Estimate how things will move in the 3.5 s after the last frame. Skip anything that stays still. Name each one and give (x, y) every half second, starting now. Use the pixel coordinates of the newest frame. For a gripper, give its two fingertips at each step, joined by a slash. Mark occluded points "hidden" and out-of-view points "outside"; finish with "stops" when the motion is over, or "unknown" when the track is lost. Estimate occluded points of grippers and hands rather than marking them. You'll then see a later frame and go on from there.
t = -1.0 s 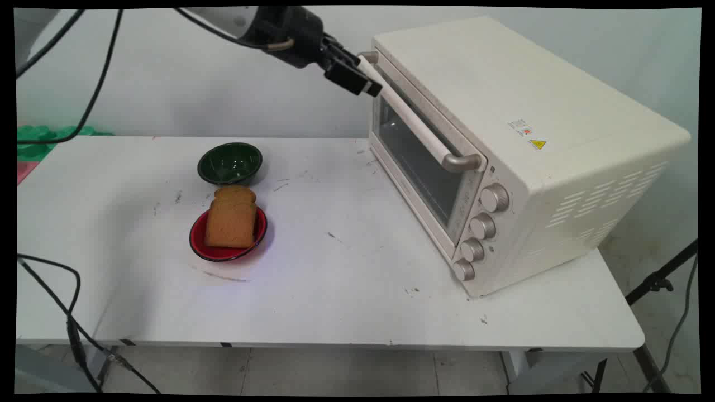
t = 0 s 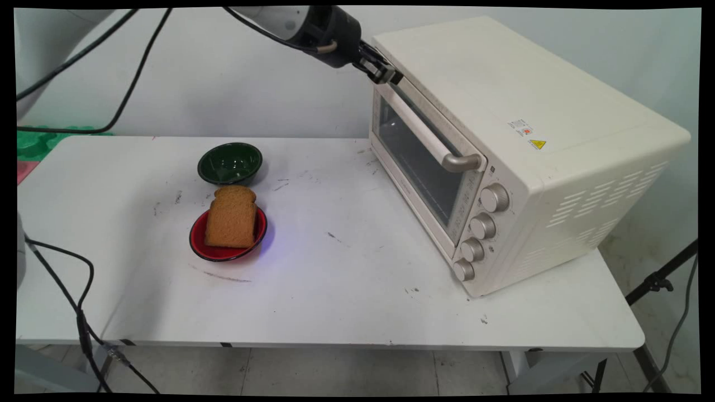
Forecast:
toaster oven glass door with handle: (419, 151) (419, 151) (416, 152) (409, 154) (399, 159) (387, 167) (374, 178) (365, 188)
black robot gripper: (390, 82)/(400, 76) (395, 90)/(406, 84) (392, 99)/(404, 94) (380, 109)/(393, 102) (357, 118)/(372, 112) (335, 133)/(352, 126) (313, 153)/(331, 146) (297, 173)/(314, 165)

